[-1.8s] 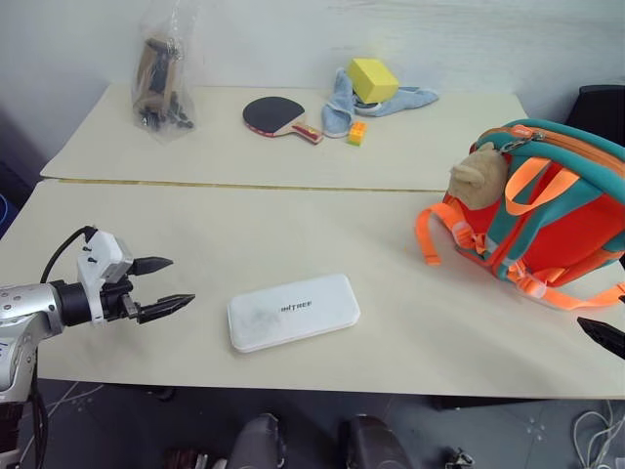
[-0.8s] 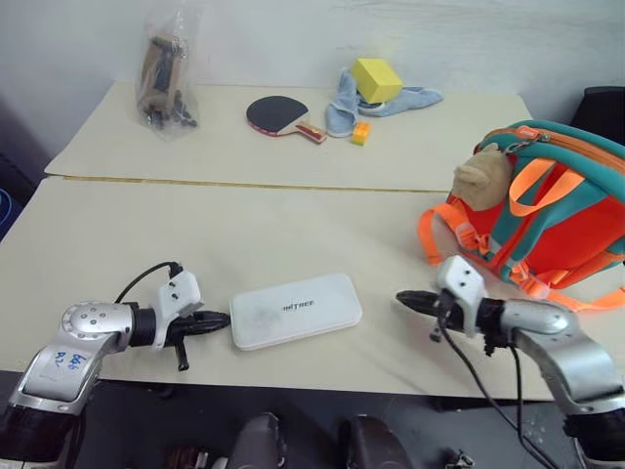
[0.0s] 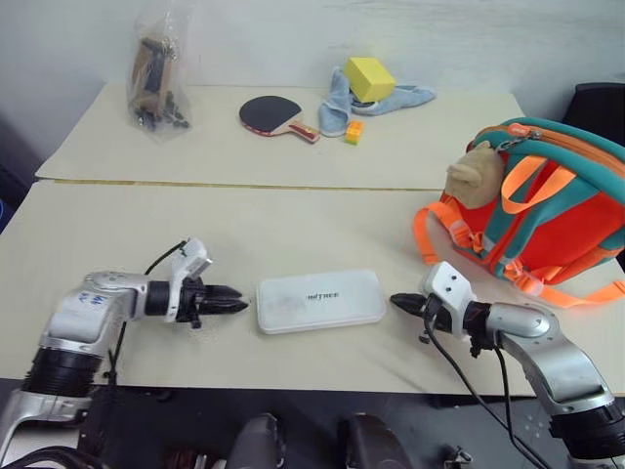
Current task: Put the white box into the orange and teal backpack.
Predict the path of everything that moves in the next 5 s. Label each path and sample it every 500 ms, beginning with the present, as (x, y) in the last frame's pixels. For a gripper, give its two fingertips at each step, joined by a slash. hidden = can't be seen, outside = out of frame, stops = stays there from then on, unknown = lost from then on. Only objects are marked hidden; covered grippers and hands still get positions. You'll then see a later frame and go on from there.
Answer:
white box: (320, 301) (323, 302) (324, 304) (324, 306) (325, 304) (329, 299) (332, 278) (322, 230) (308, 209) (313, 195) (313, 185)
orange and teal backpack: (543, 202) (546, 204) (548, 206) (551, 208) (561, 215) (566, 216) (566, 215) (565, 209) (567, 202) (553, 196) (546, 187)
beige plush zipper charm: (476, 177) (478, 179) (480, 180) (483, 182) (497, 187) (502, 187) (502, 186) (502, 177) (510, 159) (491, 155) (484, 140)
left gripper: (242, 294)/(249, 305) (253, 298)/(262, 305) (270, 295)/(277, 295) (284, 292)/(291, 287) (287, 290)/(294, 286) (296, 290)/(303, 288) (297, 273)/(304, 271) (288, 233)/(294, 231) (278, 216)/(283, 215) (283, 202)/(289, 201) (284, 193)/(290, 191)
right gripper: (392, 297)/(390, 299) (398, 297)/(396, 299) (405, 299)/(403, 301) (407, 303)/(405, 305) (390, 317)/(388, 320) (391, 317)/(390, 320) (439, 309)/(428, 320) (518, 264)/(482, 278) (539, 233)/(494, 239) (533, 212)/(489, 212) (518, 191)/(487, 189)

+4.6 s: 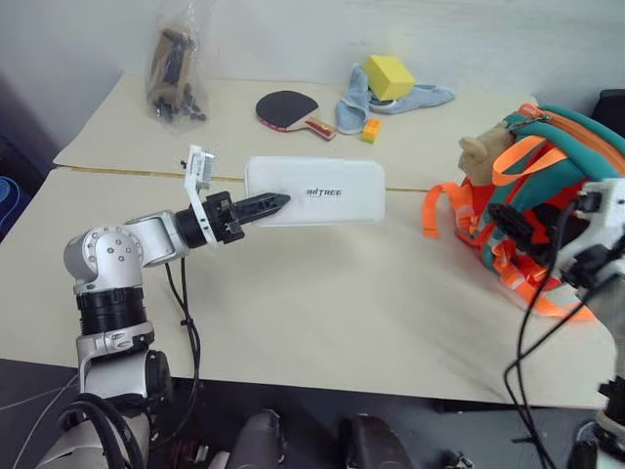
white box: (315, 191) (313, 183) (311, 179) (289, 118) (336, 146) (363, 153) (385, 128) (395, 156) (382, 183) (384, 187) (378, 185)
orange and teal backpack: (550, 195) (545, 185) (531, 188) (505, 222) (506, 253) (511, 266) (512, 271) (513, 272) (514, 272) (514, 277) (512, 280)
beige plush zipper charm: (486, 155) (484, 136) (459, 145) (430, 202) (431, 230) (436, 244) (446, 251) (445, 250) (444, 249) (446, 263) (446, 276)
left gripper: (285, 199)/(291, 197) (284, 191)/(290, 189) (283, 186)/(288, 184) (255, 134)/(259, 131) (294, 155)/(300, 158) (310, 156)/(316, 162) (326, 131)/(333, 138) (339, 160)/(345, 172) (336, 178)/(341, 193) (340, 175)/(344, 192) (336, 166)/(339, 182)
right gripper: (531, 207)/(487, 206) (515, 187)/(487, 184) (476, 198)/(462, 199) (499, 248)/(487, 252) (511, 294)/(500, 297) (516, 312)/(505, 315) (534, 321)/(523, 324) (527, 318)/(516, 321) (519, 311)/(508, 313) (524, 314)/(513, 318) (525, 317)/(515, 321)

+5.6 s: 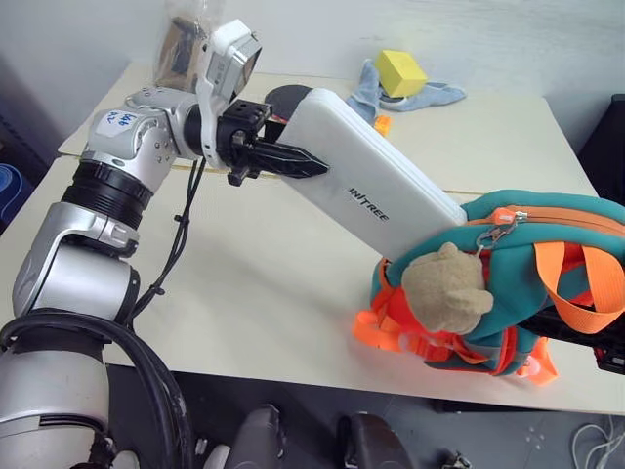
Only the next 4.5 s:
white box: (369, 182) (383, 191) (403, 191) (434, 240) hidden hidden hidden hidden hidden hidden
orange and teal backpack: (508, 281) (512, 283) (507, 273) (498, 270) (481, 266) (491, 269) stops
beige plush zipper charm: (445, 289) (456, 306) (428, 260) (401, 255) (373, 219) (396, 194) (390, 195) (352, 200) (336, 239) (337, 266)
left gripper: (327, 154)/(330, 169) (332, 168)/(336, 184) (362, 170)/(366, 189) (404, 209)/(401, 235) (400, 223)/(393, 248) (360, 142)/(347, 191) (388, 171)/(377, 202) (358, 189)/(349, 209) (342, 233)/(332, 246) (345, 254)/(332, 278)
right gripper: (525, 319)/(515, 322) (529, 319)/(518, 323) (512, 308)/(501, 311) (492, 303)/(481, 306) (478, 308)/(465, 310) (481, 309)/(470, 311) (480, 310)/(468, 312) (481, 315)/(470, 317) (489, 311)/(477, 312) (494, 319)/(482, 320)

